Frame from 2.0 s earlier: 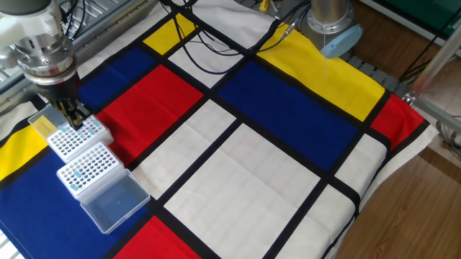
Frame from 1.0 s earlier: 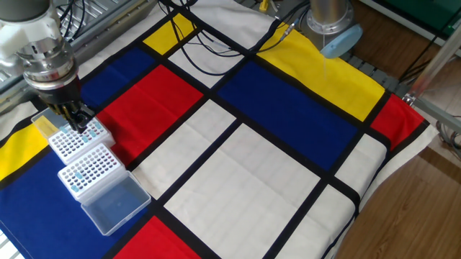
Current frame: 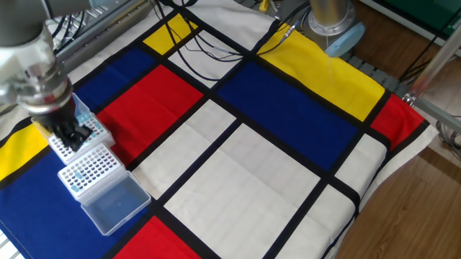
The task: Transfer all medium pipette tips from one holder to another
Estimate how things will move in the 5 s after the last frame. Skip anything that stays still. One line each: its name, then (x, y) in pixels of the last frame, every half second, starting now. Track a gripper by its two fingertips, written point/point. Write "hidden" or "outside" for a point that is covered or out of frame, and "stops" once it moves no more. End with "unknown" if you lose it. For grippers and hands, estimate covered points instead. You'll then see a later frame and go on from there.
blue pipette tip: (79, 176) (79, 176) (79, 176) hidden hidden hidden hidden hidden hidden (71, 162) (66, 157)
blue pipette tip: (75, 189) (75, 189) (75, 189) (75, 189) (75, 189) (75, 189) (77, 189) (77, 188) (76, 187) (73, 181) (71, 178)
gripper: (78, 150)/(70, 146) (77, 168)/(67, 162) (77, 176)/(66, 171) (80, 179)/(69, 174) (85, 180)/(74, 175) (85, 178)/(76, 174) (85, 178)/(79, 175) (82, 176)/(81, 175) (80, 173)/(80, 172) (74, 162)/(73, 162) (65, 151)/(64, 151)

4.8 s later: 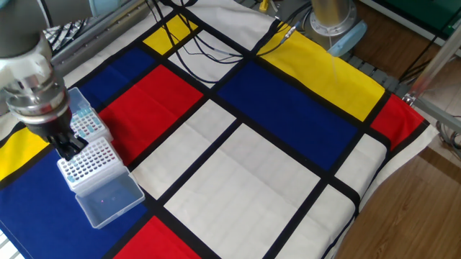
blue pipette tip: (71, 162) (60, 150) (55, 140) (59, 137) (62, 137) (65, 136) (68, 135) (70, 137) (73, 138) hidden hidden
gripper: (70, 155)/(69, 155) (60, 147)/(59, 146) (51, 134)/(51, 133) (55, 129)/(55, 129) (60, 129)/(60, 129) (64, 130)/(63, 130) (66, 129)/(66, 129) (68, 130)/(68, 130) (71, 132)/(70, 132) (77, 133)/(67, 129) (77, 140)/(67, 136)

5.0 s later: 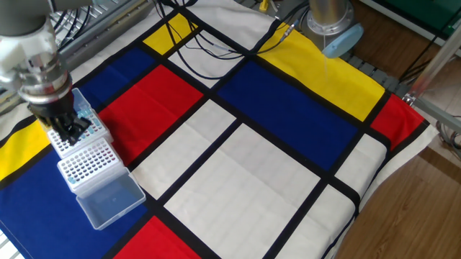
blue pipette tip: (72, 180) hidden hidden hidden hidden hidden hidden hidden hidden hidden (64, 169)
gripper: (76, 142)/(67, 138) (76, 160)/(65, 155) (74, 177)/(64, 173) (75, 185)/(64, 180) (75, 185)/(64, 180) (76, 185)/(66, 180) (77, 183)/(69, 179) (78, 181)/(72, 179) (75, 179)/(73, 178) (72, 171)/(71, 170) (64, 165)/(64, 164)

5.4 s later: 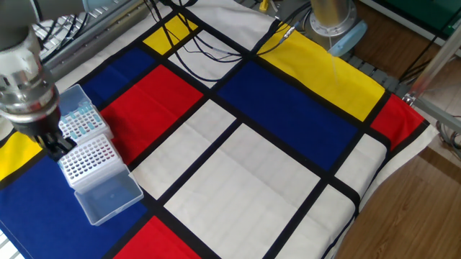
blue pipette tip: (59, 163) (54, 149) (52, 134) (53, 124) (55, 120) (57, 119) (60, 120) (63, 120) (63, 121) (63, 122) hidden
gripper: (58, 157)/(57, 156) (50, 138)/(49, 138) (48, 123)/(48, 122) (51, 115)/(50, 115) (53, 112)/(52, 112) (55, 111)/(55, 111) (58, 113)/(57, 113) (65, 115)/(57, 113) (66, 116)/(57, 114) (65, 122)/(57, 119) (65, 142)/(62, 140)

